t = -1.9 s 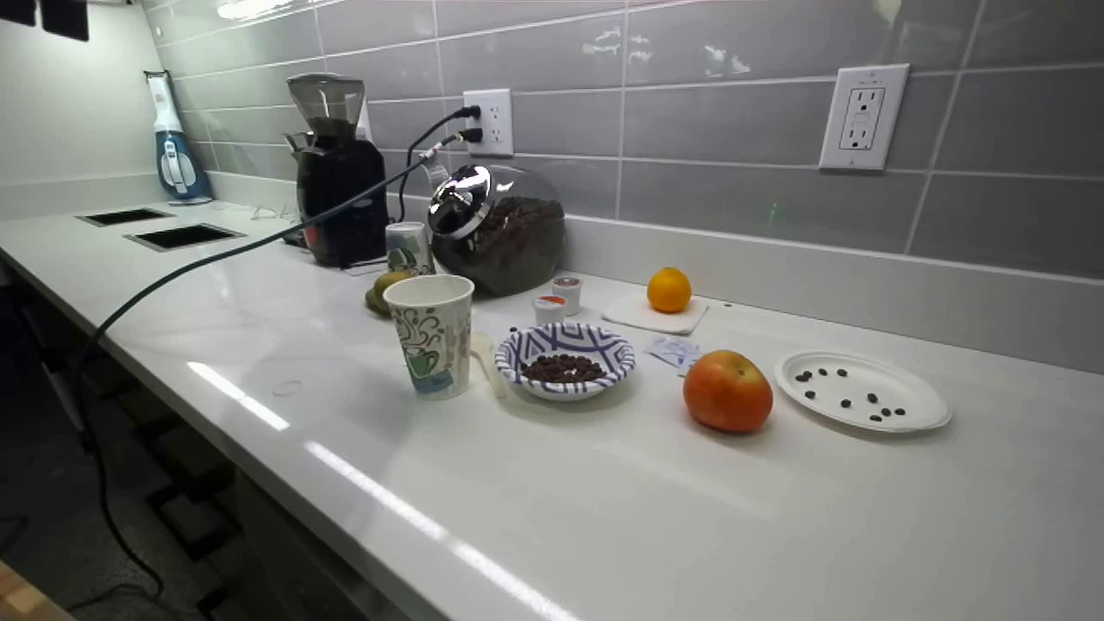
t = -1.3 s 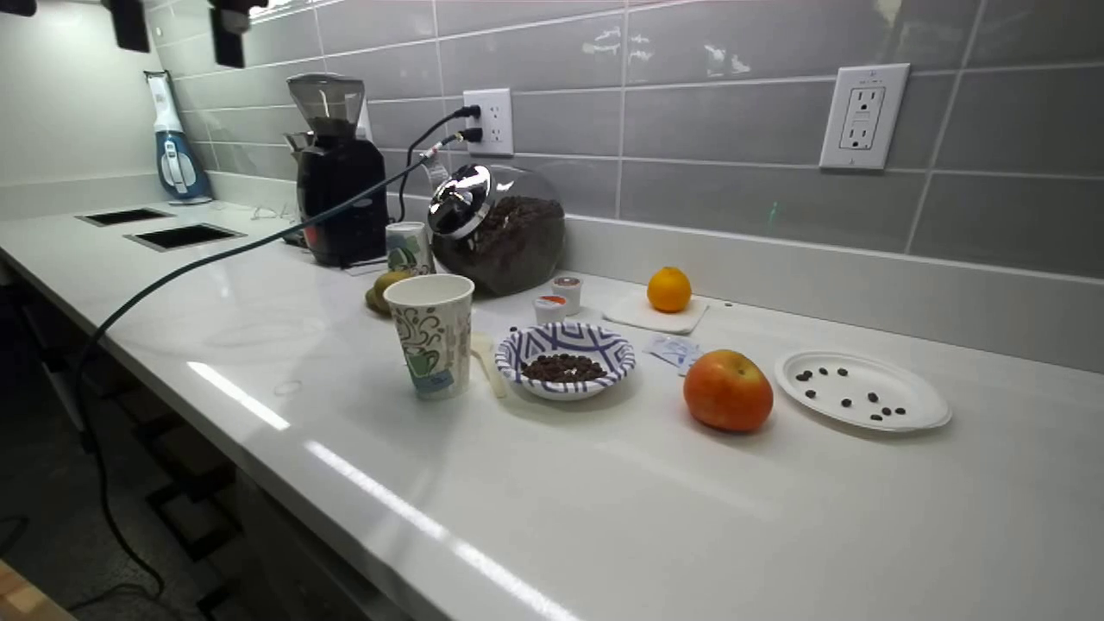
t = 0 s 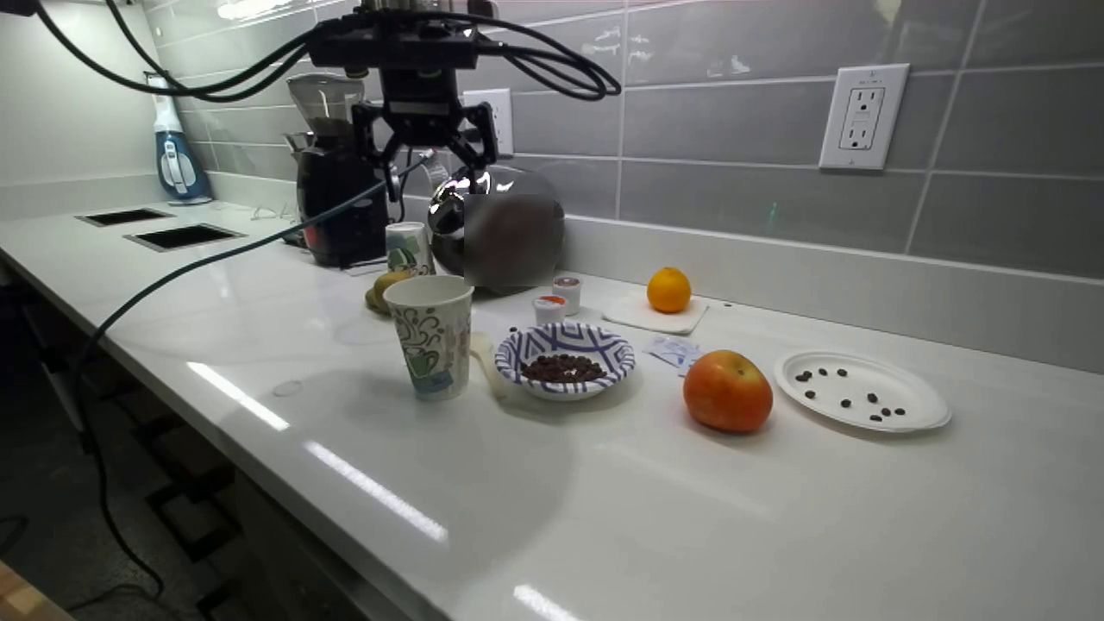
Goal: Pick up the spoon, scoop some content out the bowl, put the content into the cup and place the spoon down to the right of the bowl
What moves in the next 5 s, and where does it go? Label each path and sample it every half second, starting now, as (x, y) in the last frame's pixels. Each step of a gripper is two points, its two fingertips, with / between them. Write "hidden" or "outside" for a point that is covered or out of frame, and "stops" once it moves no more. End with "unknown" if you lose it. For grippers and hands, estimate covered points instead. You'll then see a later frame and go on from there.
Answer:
cream plastic spoon: (488, 364) (488, 364) (488, 364) (488, 364) (488, 364) (488, 364) (488, 364) (486, 361) (482, 355) (475, 344) (469, 329)
gripper: (473, 200)/(401, 200) (486, 262)/(411, 264) (491, 305)/(417, 309) (504, 315)/(434, 321) (493, 334)/(443, 338) (497, 347)/(451, 350) (498, 355)/(451, 358) (492, 355)/(469, 357) (492, 349)/(476, 350) (486, 323)/(472, 322) (489, 311)/(476, 308)

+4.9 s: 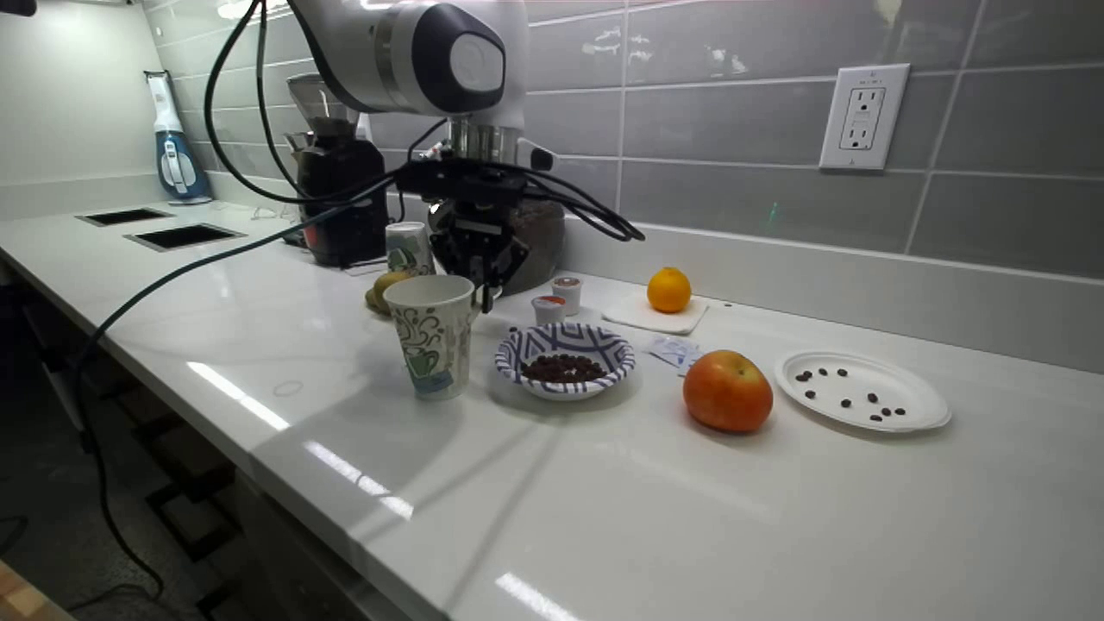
cream plastic spoon: (467, 330) (479, 323) (489, 327) (499, 331) stops
gripper: (487, 311)/(474, 308) (509, 305)/(497, 302) (519, 299)/(505, 295) (513, 284)/(475, 270) (511, 282)/(464, 266) (522, 295)/(477, 277) (520, 305)/(492, 292) (529, 311)/(501, 299) (522, 315)/(505, 308) stops

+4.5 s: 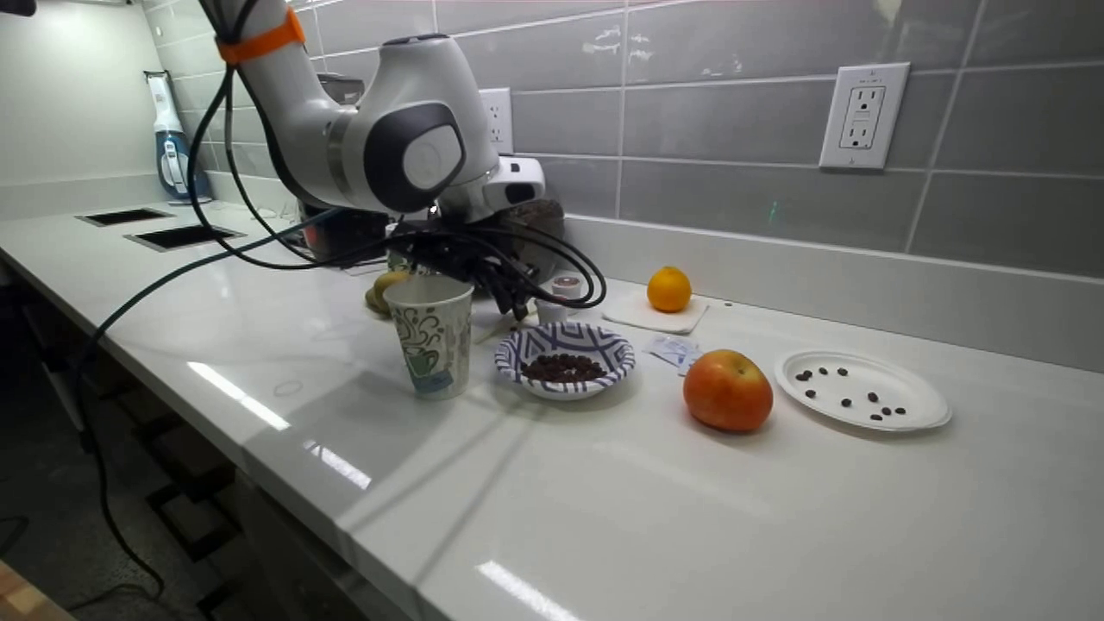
cream plastic spoon: (499, 331) (500, 331) (500, 322) (504, 303) (516, 276) (576, 247) (579, 242) (565, 243) (556, 298) (568, 328) (570, 342)
gripper: (521, 316)/(507, 310) (517, 316)/(509, 312) (516, 312)/(509, 309) (514, 296)/(506, 294) (528, 271)/(520, 269) (586, 246)/(577, 247) (604, 239)/(593, 244) (579, 239)/(566, 245) (568, 296)/(555, 301) (583, 322)/(570, 327) (591, 344)/(578, 349)

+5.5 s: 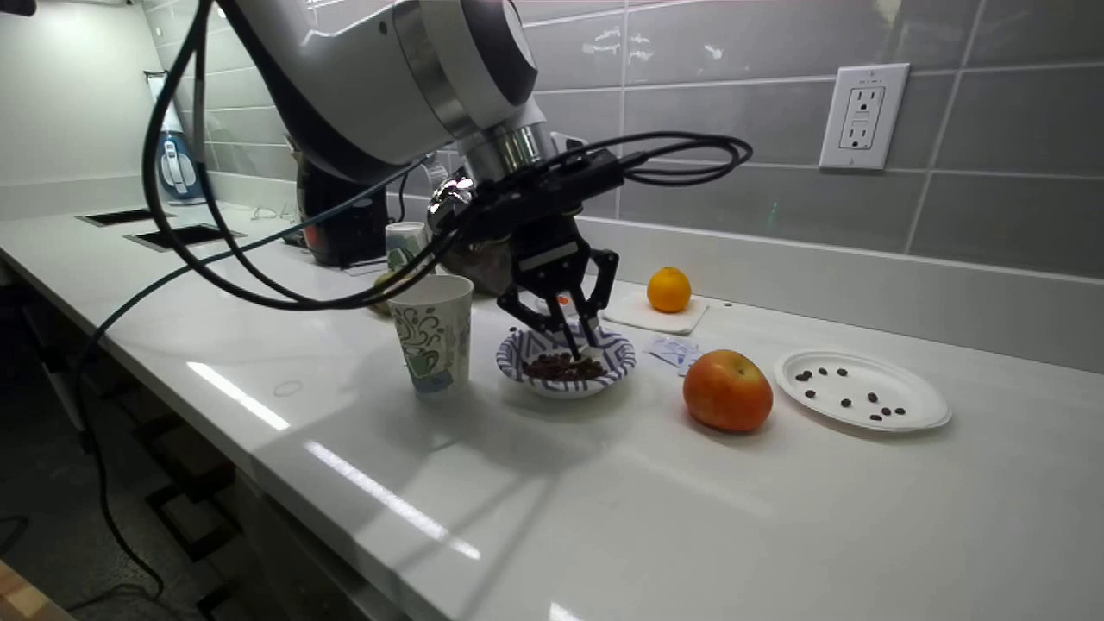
gripper: (593, 349)/(580, 355) (587, 349)/(575, 354) (583, 357)/(571, 363) (578, 358)/(566, 364) (567, 351)/(556, 357) (571, 349)/(560, 355) (578, 348)/(565, 354) (585, 349)/(572, 356) (580, 351)/(568, 358) (576, 353)/(564, 361) (565, 352)/(553, 359)

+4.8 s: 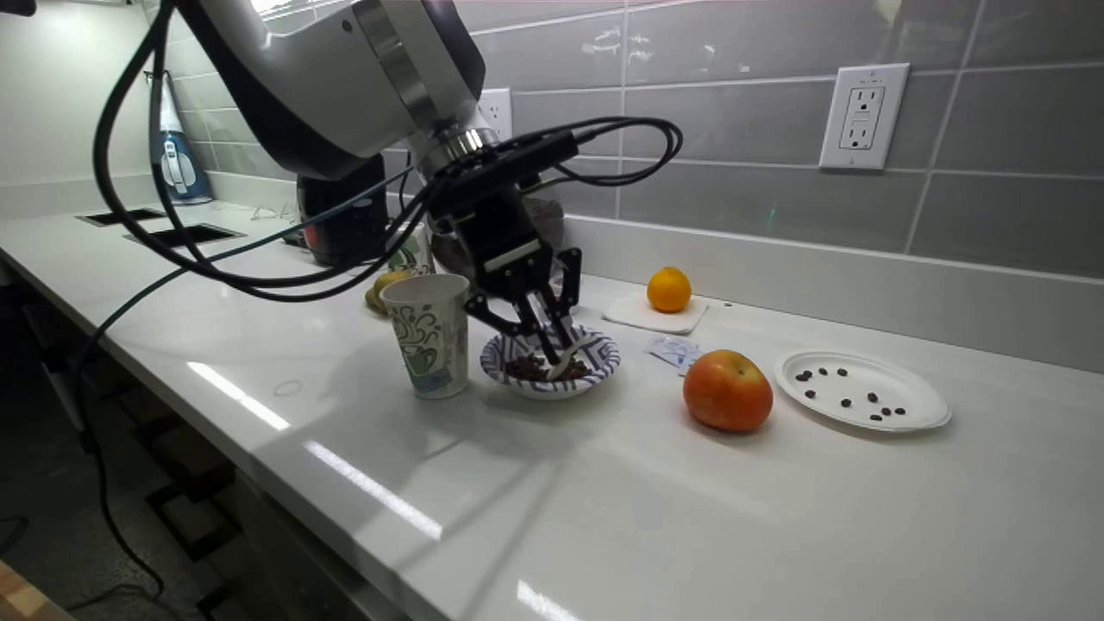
cream plastic spoon: (568, 359) (554, 360) (542, 361) (552, 363) (557, 373) (560, 373) (556, 373) (554, 377) (552, 376) (556, 379) (562, 367)
gripper: (571, 353)/(559, 360) (557, 350)/(546, 357) (552, 346)/(541, 353) (549, 354)/(538, 360) (553, 363)/(541, 368) (558, 364)/(538, 372) (569, 374)/(528, 390) (560, 384)/(549, 388) (558, 382)/(546, 387) (561, 383)/(549, 387) (567, 381)/(555, 384)

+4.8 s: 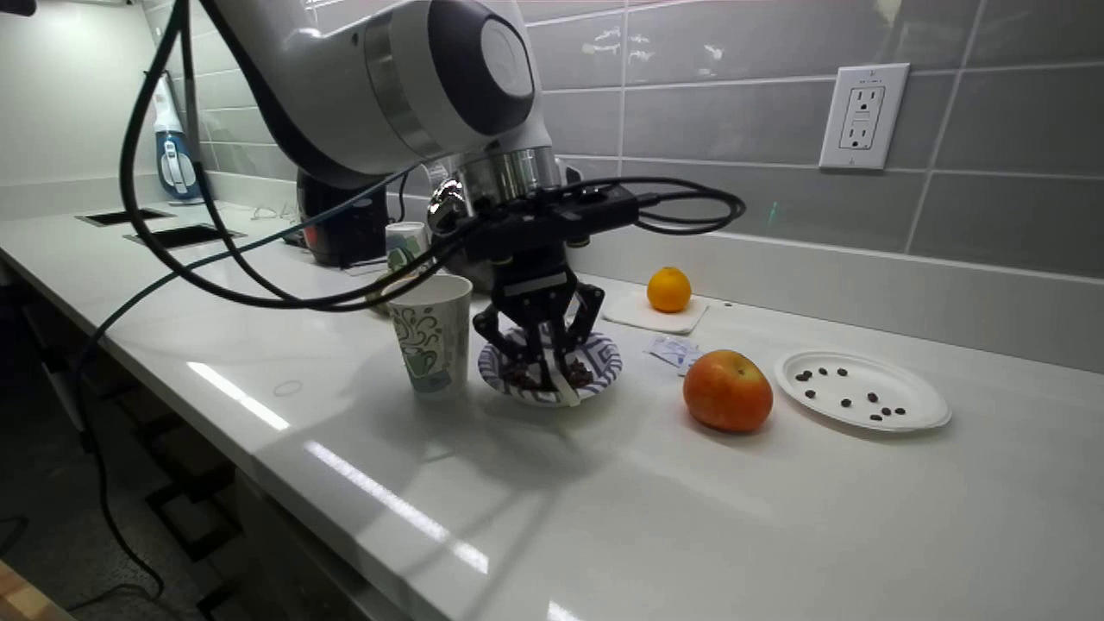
cream plastic spoon: (561, 383) (564, 344) (519, 281) (451, 195) (404, 214) (404, 230) (412, 233) (416, 217) (413, 212) (409, 207) (416, 190)
gripper: (564, 386)/(552, 390) (570, 353)/(558, 356) (529, 293)/(515, 296) (467, 218)/(452, 222) (416, 220)/(402, 224) (419, 244)/(404, 248) (434, 246)/(420, 252) (441, 236)/(427, 243) (441, 222)/(427, 230) (430, 216)/(417, 224) (436, 194)/(424, 203)

